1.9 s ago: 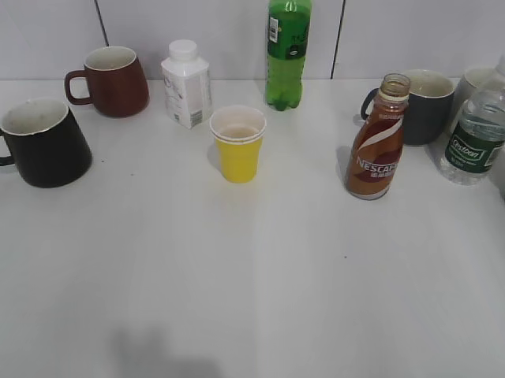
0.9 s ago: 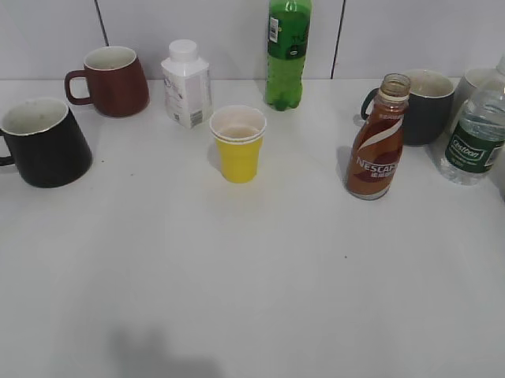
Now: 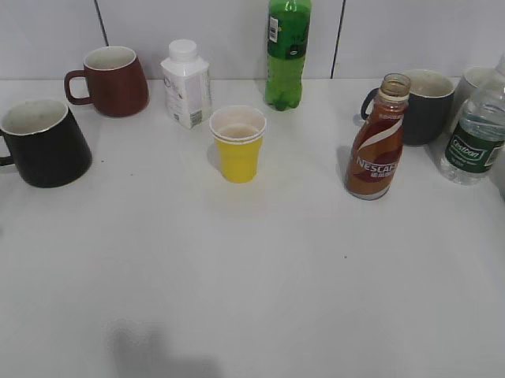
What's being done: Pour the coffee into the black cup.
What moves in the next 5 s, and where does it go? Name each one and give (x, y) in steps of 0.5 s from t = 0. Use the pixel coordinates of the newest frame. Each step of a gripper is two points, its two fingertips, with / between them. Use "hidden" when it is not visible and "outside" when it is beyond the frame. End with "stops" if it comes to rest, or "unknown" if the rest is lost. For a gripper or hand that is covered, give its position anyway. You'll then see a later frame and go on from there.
black mug: (44, 143) (44, 143) (44, 143) (44, 143) (44, 143) (44, 143) (45, 143) (46, 143) (51, 141) (52, 141) (55, 136)
robot's left gripper: outside outside outside outside outside outside outside/(6, 149) outside/(7, 149) outside/(18, 143) outside/(16, 139) (14, 124)/(20, 124)

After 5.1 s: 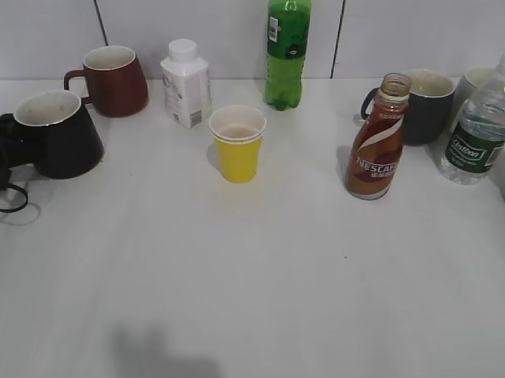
black mug: (56, 135) (87, 127) (122, 125) (148, 139) (149, 146) (149, 146) (149, 146) (149, 146) (149, 146) (149, 146) (157, 149)
brown Nescafe coffee bottle: (378, 140) (378, 140) (378, 140) (378, 140) (378, 140) (378, 140) (378, 140) (378, 140) (378, 140) (379, 135) (382, 122)
robot's left gripper: (17, 123)/(20, 123) (46, 118)/(48, 118) (117, 91)/(118, 92) (152, 108)/(153, 109) stops
robot's right gripper: outside outside outside outside outside outside (443, 128)/(490, 111) (386, 187)/(428, 173) (364, 175)/(402, 161) (349, 162)/(378, 151) (351, 159)/(378, 149)

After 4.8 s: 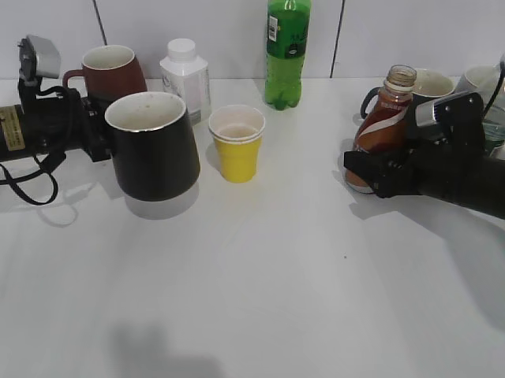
black mug: (149, 146) (176, 156) (226, 161) (277, 166) (327, 171) (326, 180) (325, 190) (324, 200) (325, 200) (325, 199) (327, 195)
brown Nescafe coffee bottle: (380, 132) (385, 102) (392, 89) (399, 75) (406, 62) (404, 66) (403, 71) (402, 75) (402, 68) (402, 64) (401, 63)
robot's left gripper: (153, 111)/(155, 112) (183, 118)/(184, 120) (260, 106)/(262, 108) (309, 107)/(310, 109) (328, 119)/(329, 121) (331, 126)/(332, 128) (332, 127)/(333, 129) (334, 142)/(335, 144) stops
robot's right gripper: (350, 161)/(377, 150) (352, 130)/(381, 114) (371, 89)/(406, 53) (380, 84)/(408, 32) (386, 87)/(402, 29) (389, 86)/(399, 29) (390, 86)/(397, 30) (391, 86)/(396, 30) (391, 85)/(395, 30) (392, 71)/(398, 15) (391, 68)/(397, 11)

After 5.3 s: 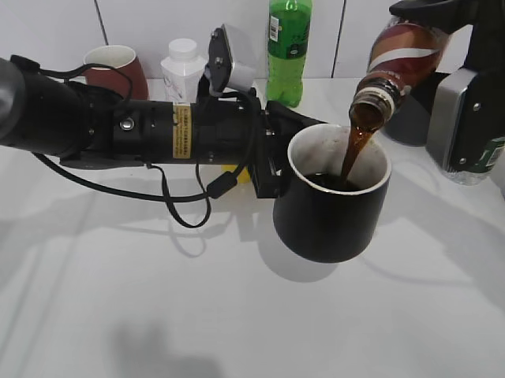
black mug: (327, 191) (327, 191) (327, 191) (327, 191) (327, 174) (261, 133) (179, 102) (131, 133) (119, 147) (120, 152) (114, 152)
brown Nescafe coffee bottle: (401, 63) (400, 61) (399, 60) (400, 55) (395, 45) (397, 35) (401, 28) (401, 28) (401, 28) (401, 28) (398, 46)
robot's left gripper: (335, 134)/(336, 136) (336, 133)/(337, 135) (336, 133)/(337, 135) (336, 133)/(337, 136) (334, 119)/(335, 121) (271, 59)/(272, 61) (166, 56)/(168, 58) (99, 96)/(101, 97) (85, 123)/(88, 123) (88, 129)/(90, 129) (77, 132)/(93, 135)
robot's right gripper: (392, 67)/(397, 11) (393, 66)/(396, 11) (389, 58)/(394, 2) (390, 57)/outside (366, 68)/(385, 6) (358, 61)/(393, 20) (360, 57)/(395, 31) stops

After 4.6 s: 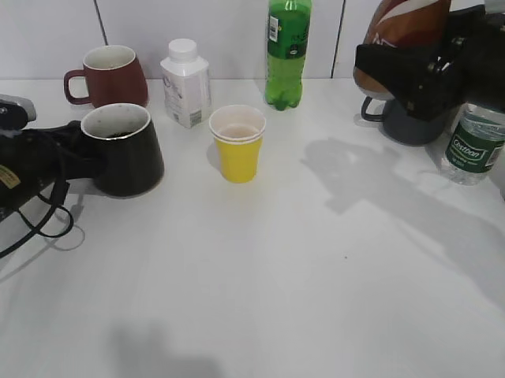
black mug: (120, 150) (112, 152) (104, 154) (105, 153) stops
brown Nescafe coffee bottle: (401, 28) (396, 53) (392, 77) (387, 97) (380, 117) (377, 123) (375, 124) stops
robot's left gripper: (86, 128)/(88, 129) (70, 145)/(87, 148) (44, 165)/(64, 167) (43, 168)/(70, 171) (47, 164)/(74, 169) (34, 162)/(63, 169) (26, 171)/(57, 178) (12, 191)/(45, 189) outside/(31, 159) outside outside
robot's right gripper: (360, 56)/(395, 31) (361, 58)/(396, 33) (358, 108)/(390, 92) (353, 126)/(385, 115) (346, 150)/(375, 140) (342, 155)/(378, 142) (351, 181)/(389, 168) (386, 174)/(430, 158) (421, 149)/(472, 131) (498, 80)/outside outside

